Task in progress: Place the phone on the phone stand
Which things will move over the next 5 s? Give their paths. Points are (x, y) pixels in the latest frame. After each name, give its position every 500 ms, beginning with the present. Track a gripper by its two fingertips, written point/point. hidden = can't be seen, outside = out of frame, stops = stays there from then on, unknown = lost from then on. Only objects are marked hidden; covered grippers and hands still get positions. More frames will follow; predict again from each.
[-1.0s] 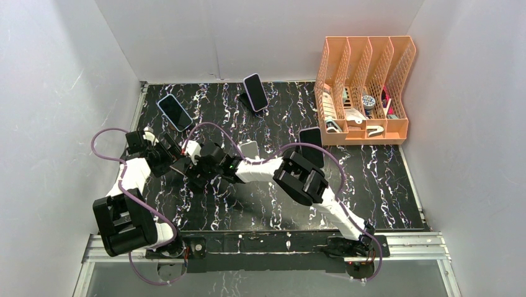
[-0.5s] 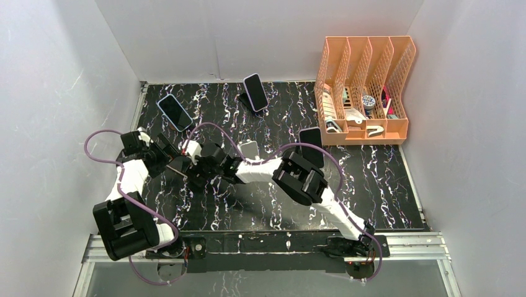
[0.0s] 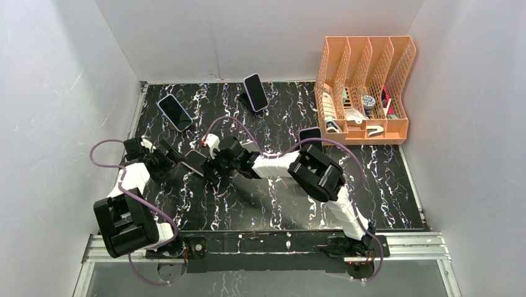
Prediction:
black phone in pale pink case: (196, 162) (202, 170) (205, 177) (207, 185) (209, 187) (210, 186) (211, 186) (212, 185) (215, 178) (217, 166) (221, 142)
robot's left gripper: (172, 175)/(186, 158) (185, 175)/(192, 160) (189, 172)/(194, 159) (202, 177)/(204, 170) (205, 173)/(206, 171) (207, 173)/(208, 167) (207, 174)/(210, 166) (206, 173)/(208, 171) (211, 167)/(212, 166) (212, 150)/(214, 149) (222, 122)/(224, 123)
robot's right gripper: (204, 177)/(214, 164) (211, 183)/(220, 170) (214, 188)/(222, 174) (219, 198)/(224, 183) (222, 202)/(226, 186) (224, 201)/(226, 185) (225, 200)/(228, 185) (226, 199)/(228, 184) (227, 197)/(232, 179) (231, 184)/(239, 166) (242, 169)/(254, 149)

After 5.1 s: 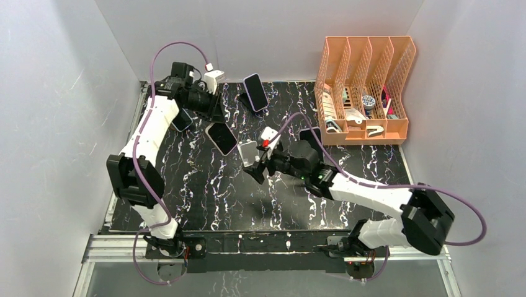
black phone in pale pink case: (221, 138) (238, 131) (242, 138) (245, 141) (247, 146) stops
robot's left gripper: (223, 120)/(224, 121) (242, 113)/(244, 115) (250, 124)/(251, 126) (254, 128)/(254, 129) (256, 132)/(256, 134) (256, 135)/(257, 137) (256, 132)/(260, 139) (258, 124)/(264, 138) (248, 89)/(261, 105) (182, 87)/(207, 94) (174, 96)/(200, 100)
robot's right gripper: (244, 168)/(256, 148) (253, 168)/(267, 149) (254, 169)/(269, 149) (254, 172)/(268, 152) (254, 173)/(268, 153) (254, 173)/(268, 153) (254, 174)/(268, 155) (255, 174)/(268, 155) (258, 160)/(275, 142) (298, 110)/(322, 103) (342, 101)/(367, 107)

